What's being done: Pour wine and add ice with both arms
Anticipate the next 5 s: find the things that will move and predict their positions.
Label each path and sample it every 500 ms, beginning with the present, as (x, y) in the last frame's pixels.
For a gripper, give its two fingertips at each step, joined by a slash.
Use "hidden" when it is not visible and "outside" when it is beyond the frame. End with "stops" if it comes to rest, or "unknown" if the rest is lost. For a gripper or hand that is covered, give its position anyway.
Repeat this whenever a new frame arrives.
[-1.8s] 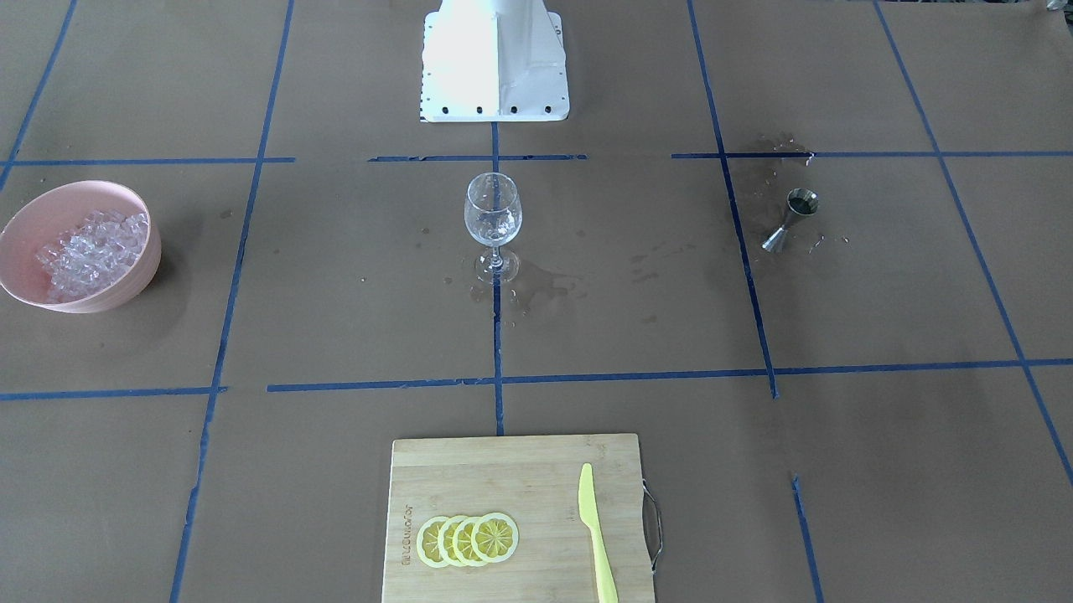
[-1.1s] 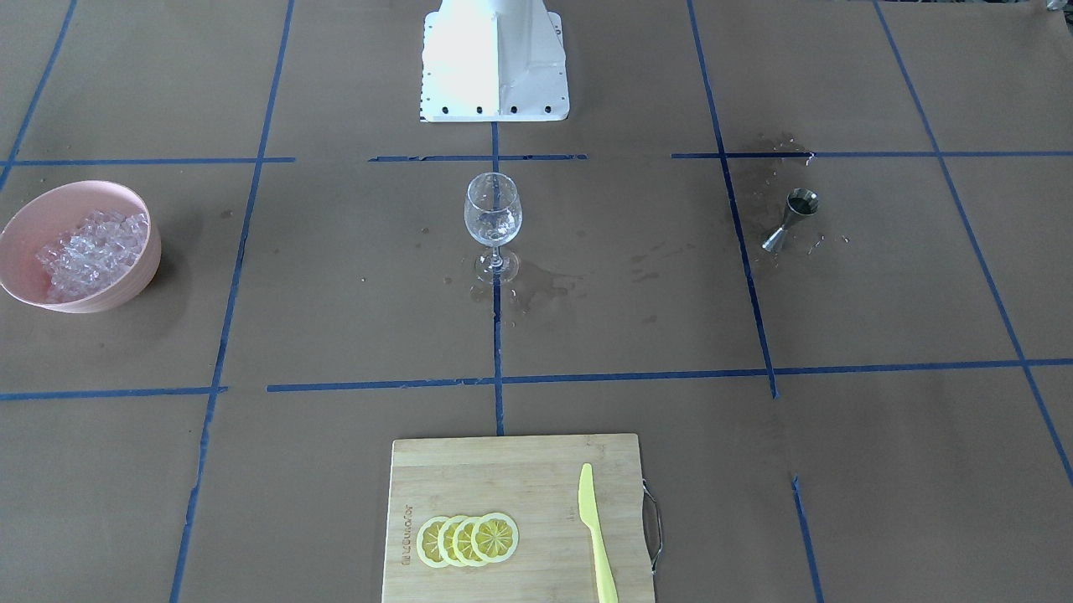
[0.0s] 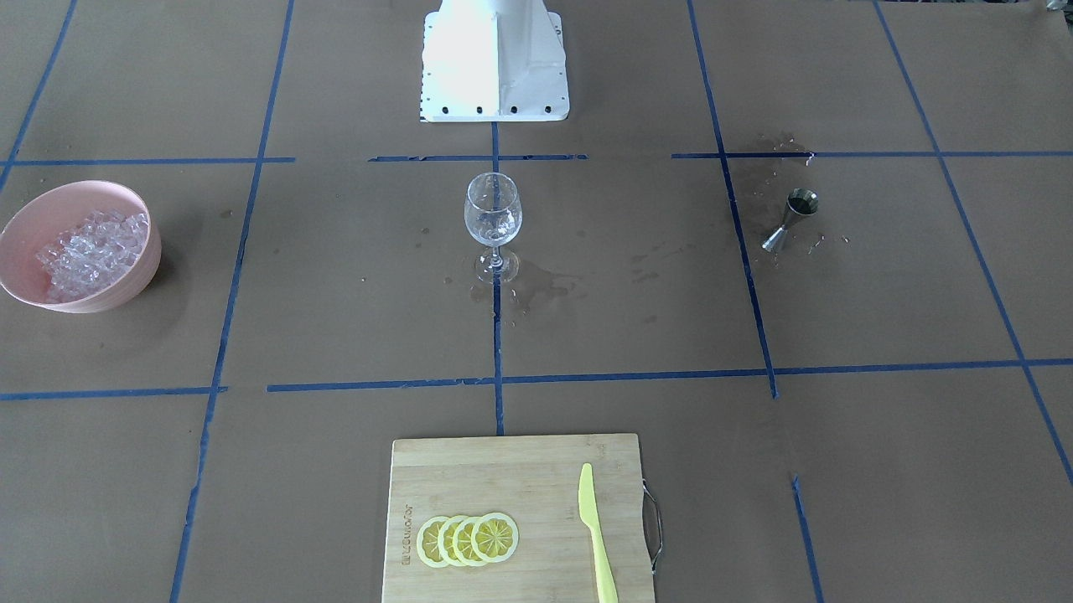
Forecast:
robot's left gripper: outside (1062, 287)/(986, 260) (957, 251)/(895, 226) (894, 224)/(839, 202) (859, 211)/(803, 192) (835, 201)/(780, 183) (828, 203)/(772, 192) (821, 216)/(764, 208) (812, 230)/(759, 226) (805, 236)/(765, 233) (791, 238)/(779, 236)

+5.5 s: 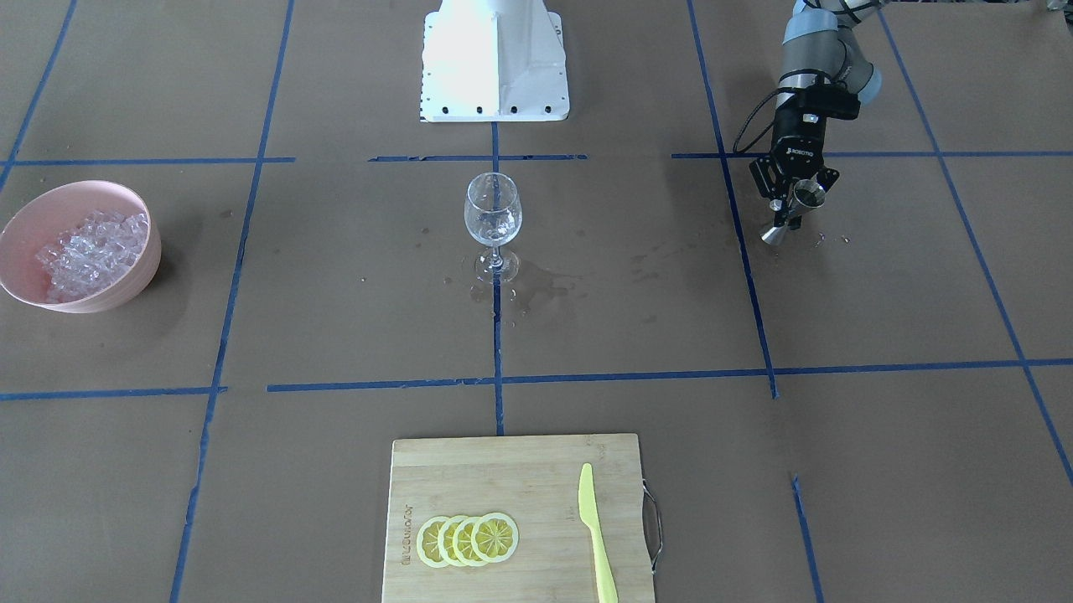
steel jigger: (795, 209) (750, 183) (657, 164) (595, 158) (571, 168) (559, 184) (551, 191) (548, 192) stops
robot's left gripper: (793, 227)/(780, 225) (746, 205)/(733, 202) (663, 190)/(649, 186) (592, 181)/(577, 178) (573, 194)/(558, 193) (568, 213)/(555, 212) (562, 216)/(549, 216) (552, 215)/(542, 216) stops

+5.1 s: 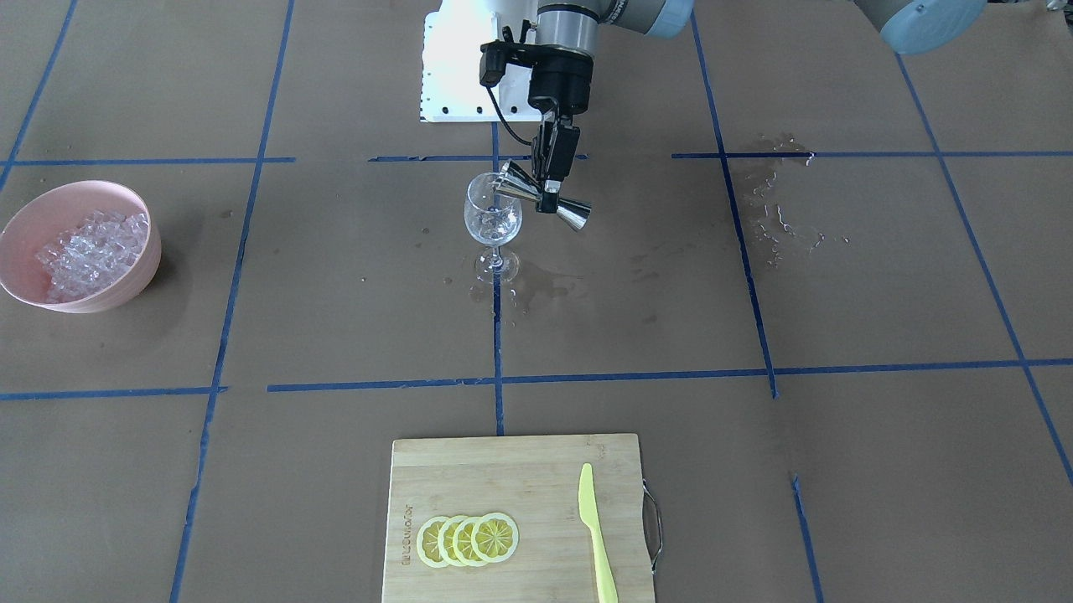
steel jigger: (543, 194) (546, 194) (547, 194) (548, 194) (549, 194) (569, 195) (601, 196) (632, 197) (693, 204) (772, 215) (812, 219)
robot's left gripper: (547, 218)/(543, 218) (549, 216)/(546, 216) (556, 219)/(554, 219) (556, 218)/(554, 218) (558, 220)/(557, 220) (557, 216)/(555, 216) (565, 215)/(557, 215) (619, 224)/(605, 222) (717, 226)/(703, 223) (805, 242)/(792, 239) (811, 242)/(798, 240)

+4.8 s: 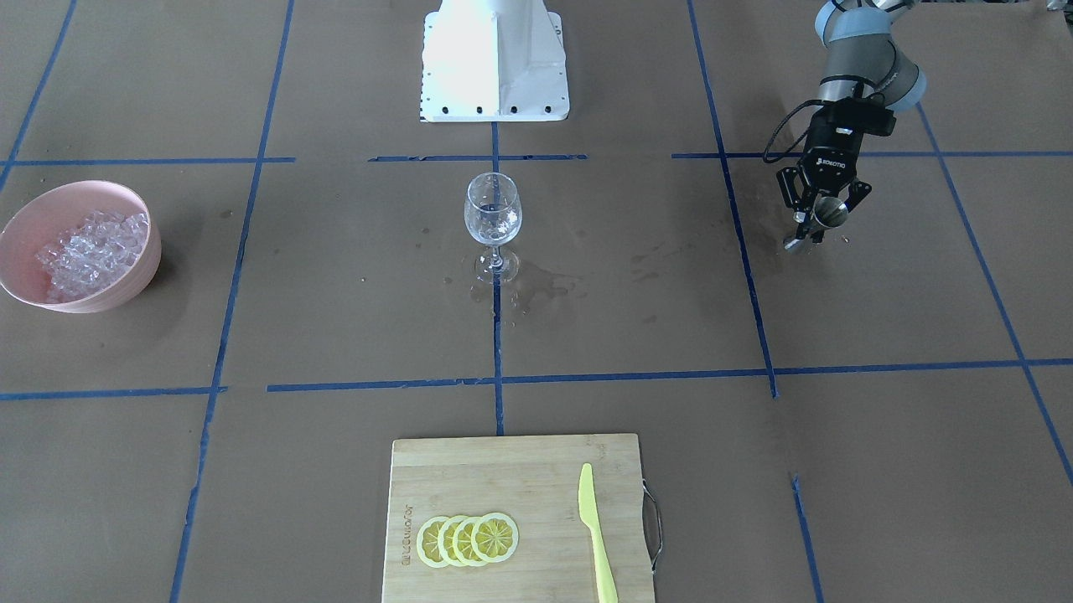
steel jigger: (818, 221) (805, 216) (794, 211) (785, 204) stops
robot's left gripper: (817, 245)/(804, 242) (797, 237)/(784, 234) (781, 231)/(769, 228) (778, 229)/(764, 225) (798, 227)/(748, 213) (808, 213)/(756, 195) (853, 180)/(802, 160) (896, 178)/(844, 156) (926, 177)/(876, 150) (954, 180)/(905, 152) (970, 179)/(920, 151)
robot's right gripper: outside outside outside outside outside outside outside outside (44, 235)/outside (69, 244)/(5, 251) (70, 259)/(37, 263)

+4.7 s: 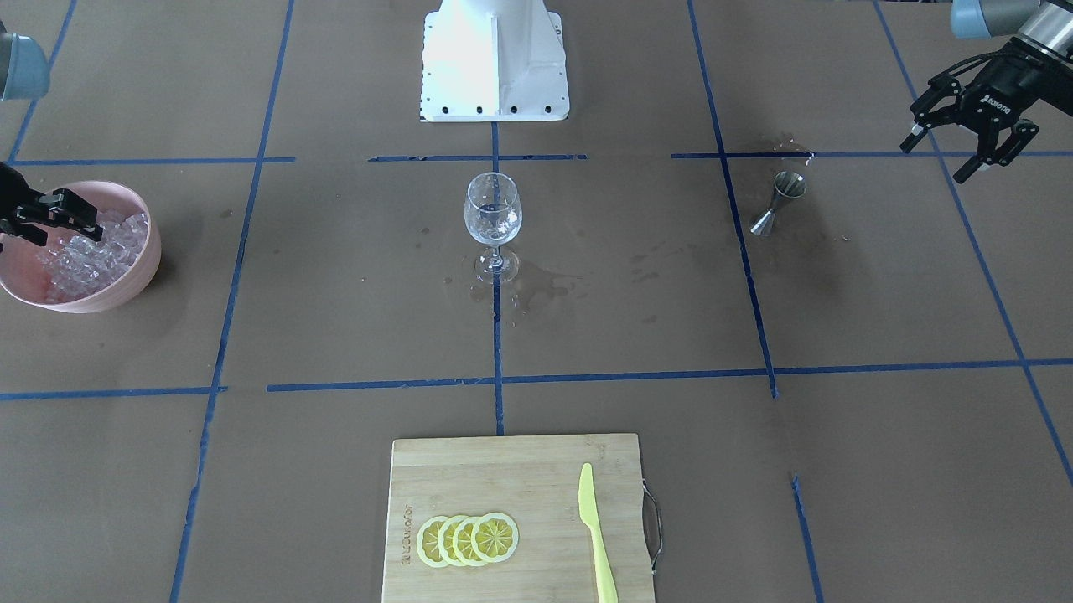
clear ice cube: (92, 250) (92, 250) (111, 244) (162, 227) (214, 211) (310, 203) (410, 197) (494, 194) (494, 212) (493, 226) (493, 226)
robot's left gripper: (957, 179)/(907, 152) (977, 179)/(926, 152) (1037, 191)/(976, 170) outside/(1059, 222) outside outside outside outside outside outside outside
robot's right gripper: (71, 247)/(10, 253) (68, 264)/(48, 266) (81, 256)/(63, 260) (122, 235)/(104, 239) (271, 215)/(254, 220) (430, 188)/(412, 192) (498, 178)/(480, 181) (513, 191)/(483, 195) (490, 180)/(422, 189) (299, 226)/(226, 238) outside

